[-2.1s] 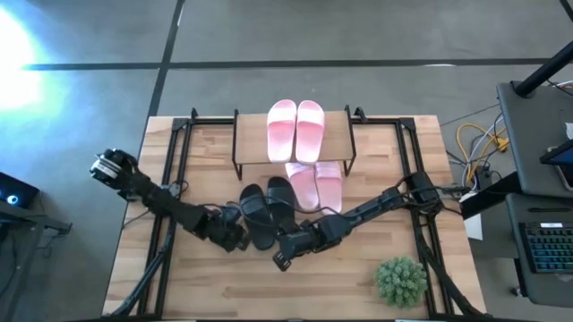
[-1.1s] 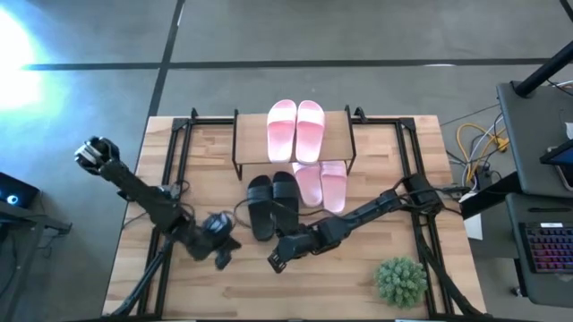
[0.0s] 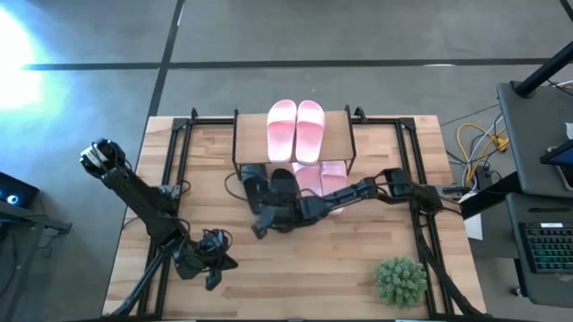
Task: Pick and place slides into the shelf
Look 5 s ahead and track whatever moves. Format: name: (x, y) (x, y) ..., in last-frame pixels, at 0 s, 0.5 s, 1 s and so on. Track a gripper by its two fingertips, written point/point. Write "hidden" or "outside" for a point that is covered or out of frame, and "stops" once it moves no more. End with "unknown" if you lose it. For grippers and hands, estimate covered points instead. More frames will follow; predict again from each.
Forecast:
black slide sandal: (256, 188) (255, 180) (255, 180) (255, 180) (254, 179) (254, 179) (254, 168) stops
black slide sandal: (285, 200) (283, 199) (283, 199) (282, 181) (280, 173) (280, 173) (280, 173) (280, 173) (280, 169) (278, 163) (278, 163)
robot's left gripper: (237, 268)/(237, 268) (237, 268)/(237, 268) (237, 268)/(237, 268) (237, 268)/(237, 268) (241, 253)/(241, 253) (250, 224)/(250, 224) (252, 195)/(252, 195) (245, 214)/(245, 214) (235, 219)/(235, 219) (236, 221)/(236, 221) (240, 223)/(240, 223)
robot's right gripper: (261, 214)/(261, 214) (258, 236)/(258, 236) (284, 242)/(284, 242) (279, 204)/(279, 204) (266, 220)/(266, 220) (284, 231)/(284, 231) (288, 233)/(288, 233) (292, 223)/(292, 223) (284, 207)/(284, 207) (274, 189)/(274, 189) (284, 223)/(284, 223)

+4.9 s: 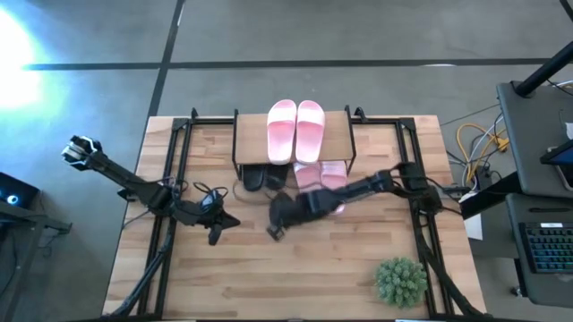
pink slide sandal: (307, 178) (307, 178) (307, 178) (307, 178) (307, 178) (307, 178) (306, 168) (304, 158) stops
pink slide sandal: (333, 182) (333, 182) (333, 182) (333, 182) (333, 182) (333, 182) (333, 182) (333, 182) (332, 172) (330, 162) (329, 155)
robot's left gripper: (239, 223)/(239, 223) (245, 211)/(245, 211) (253, 195)/(253, 195) (254, 189)/(254, 189) (261, 209)/(261, 209) (254, 223)/(254, 223) (252, 217)/(252, 217) stops
robot's right gripper: (279, 215)/(279, 215) (300, 229)/(300, 229) (311, 232)/(311, 232) (318, 235)/(318, 235) (320, 231)/(320, 231) (320, 212)/(320, 212) (310, 192)/(310, 192) (303, 201)/(303, 201) (331, 221)/(331, 221) (333, 197)/(333, 197) (325, 181)/(325, 181)

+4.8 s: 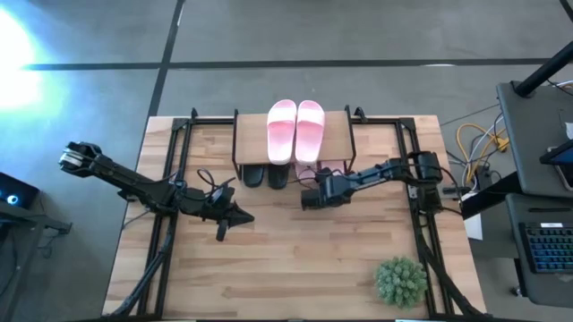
robot's left gripper: (253, 218)/(253, 218) (253, 218)/(253, 218) (253, 215)/(253, 215) (263, 205)/(263, 205) (280, 202)/(280, 202) (285, 187)/(285, 187) (291, 213)/(291, 213) (263, 200)/(263, 200) (223, 172)/(223, 172) (217, 195)/(217, 195) (212, 198)/(212, 198)
robot's right gripper: (332, 185)/(332, 185) (318, 195)/(318, 195) (352, 202)/(352, 202) (351, 208)/(351, 208) (350, 209)/(350, 209) (350, 209)/(350, 209) (345, 214)/(345, 214) (328, 203)/(328, 203) (374, 178)/(374, 178) (380, 186)/(380, 186) (374, 188)/(374, 188)

